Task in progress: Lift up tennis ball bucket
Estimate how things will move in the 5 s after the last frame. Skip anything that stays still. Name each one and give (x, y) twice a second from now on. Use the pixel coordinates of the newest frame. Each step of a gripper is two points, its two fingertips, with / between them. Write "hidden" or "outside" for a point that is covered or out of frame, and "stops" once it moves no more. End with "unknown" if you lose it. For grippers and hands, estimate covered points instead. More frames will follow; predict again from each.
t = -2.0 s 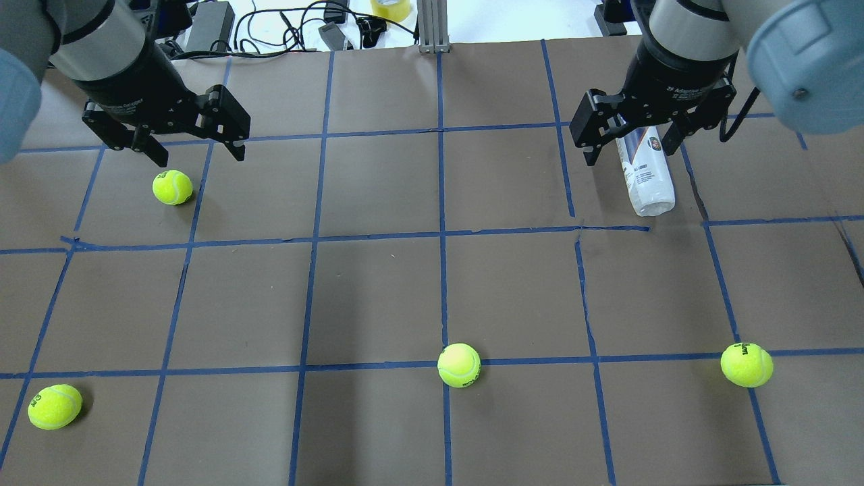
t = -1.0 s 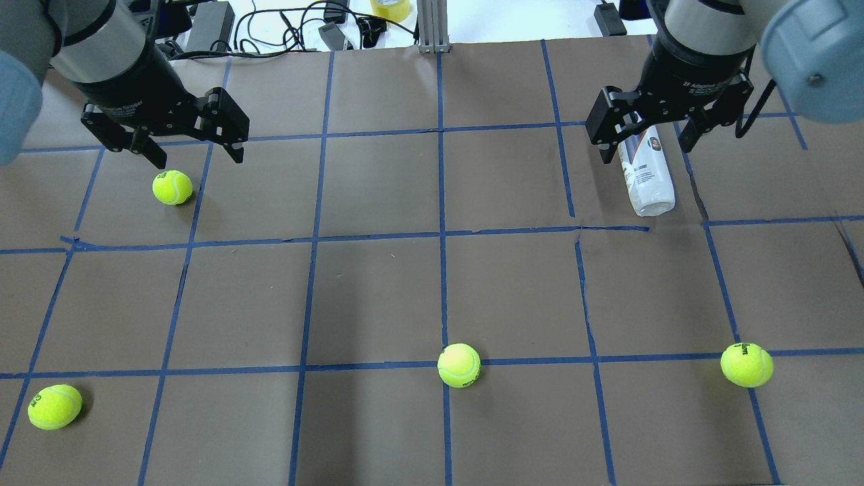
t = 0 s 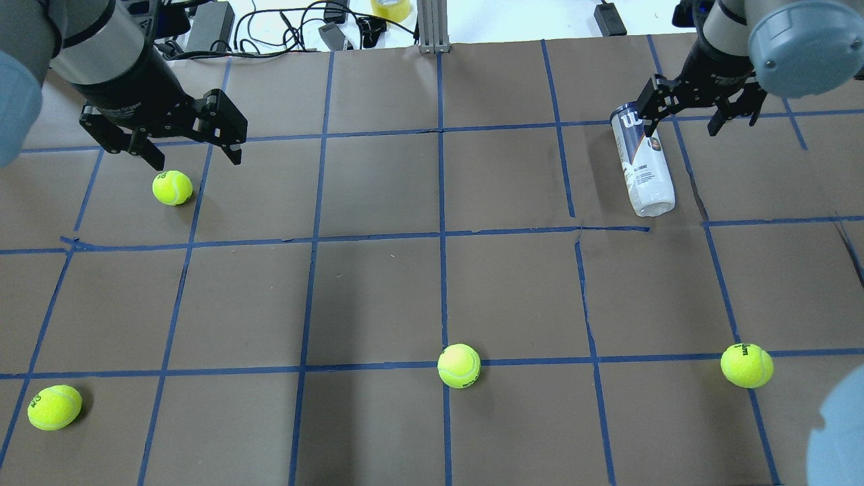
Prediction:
white and navy tennis ball can: (643, 159) (643, 159) (643, 159) (643, 159) (643, 159) (643, 159) (641, 159) (632, 155) (600, 139) (546, 133) (467, 148)
robot's left gripper: (166, 165)/(236, 158) (163, 164)/(233, 158) (162, 165)/(232, 158) (160, 165)/(231, 158) (160, 166)/(230, 159) (157, 167)/(228, 160) (154, 167)/(225, 160) (151, 167)/(222, 160) (151, 167)/(222, 160) (145, 167)/(217, 159) (122, 162)/(193, 159)
robot's right gripper: (650, 132)/(709, 131) (629, 142)/(678, 139) (618, 156)/(664, 152) (618, 167)/(663, 165) (621, 169)/(663, 167) (617, 167)/(659, 165) (618, 167)/(656, 166) (619, 166)/(652, 165) (606, 149)/(638, 146) (527, 142)/(559, 133) (448, 170)/(476, 150)

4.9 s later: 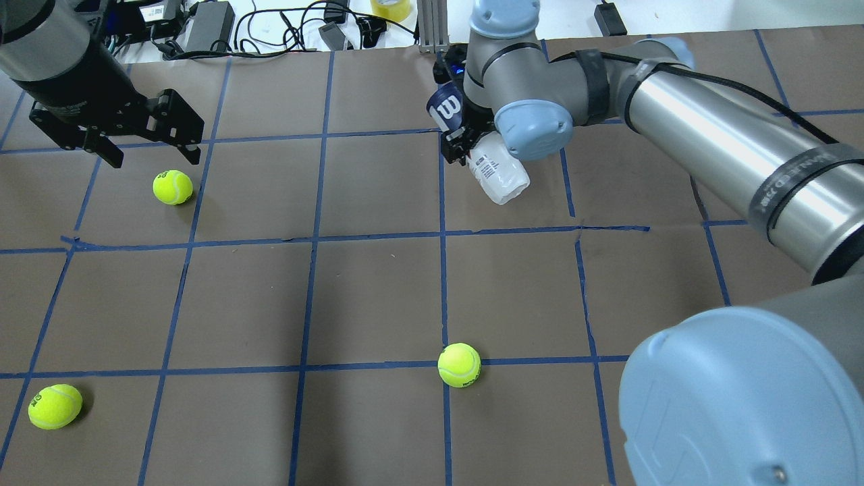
white and navy tennis ball can: (478, 144) (432, 159) (380, 184) (371, 198) (367, 209) stops
robot's left gripper: (124, 163)/(196, 159) (121, 163)/(191, 161) (118, 163)/(189, 161) (117, 164)/(188, 161) (117, 164)/(188, 161) (119, 164)/(189, 160) (148, 161)/(212, 154) (209, 166)/(262, 154) (261, 177)/(303, 163) (281, 184)/(316, 170) (291, 193)/(324, 182)
robot's right gripper: (464, 161)/(494, 145) (426, 181)/(442, 153) (384, 208)/(388, 175) (375, 221)/(375, 184) (377, 225)/(377, 186) (376, 221)/(378, 178) (406, 186)/(415, 140) (482, 155)/(500, 110) (579, 131)/(610, 91) (618, 148)/(667, 112) (614, 131)/(679, 99)

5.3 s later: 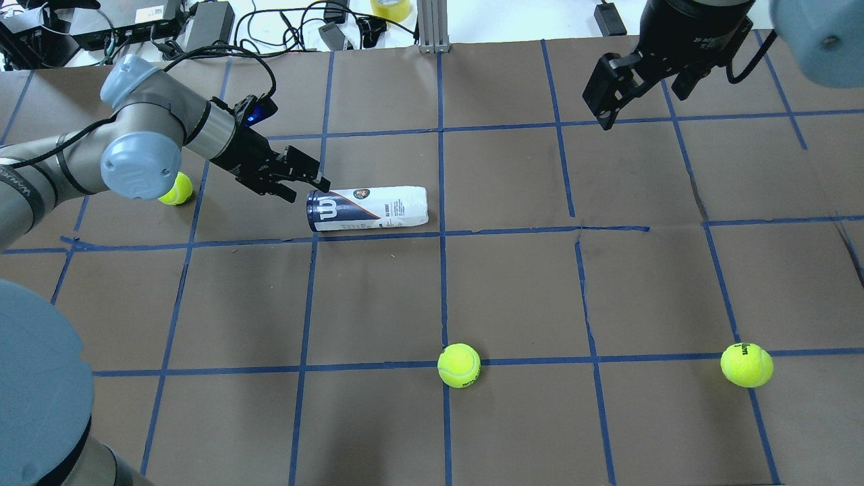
white and navy tennis ball can: (367, 209) (367, 209) (367, 209) (367, 197) (357, 170) (348, 150) (331, 150) (339, 154) (345, 156) stops
robot's left gripper: (296, 198)/(328, 188) (309, 206)/(338, 194) (318, 208)/(339, 199) (323, 191)/(330, 187) (323, 150)/(328, 146) (336, 119)/(336, 119) (333, 120)/(333, 120) (341, 124)/(341, 124) (351, 132)/(352, 132) (341, 131)/(377, 127) (325, 115)/(382, 108)
robot's right gripper: (605, 123)/(674, 96) (603, 124)/(674, 104) (603, 125)/(678, 114) stops

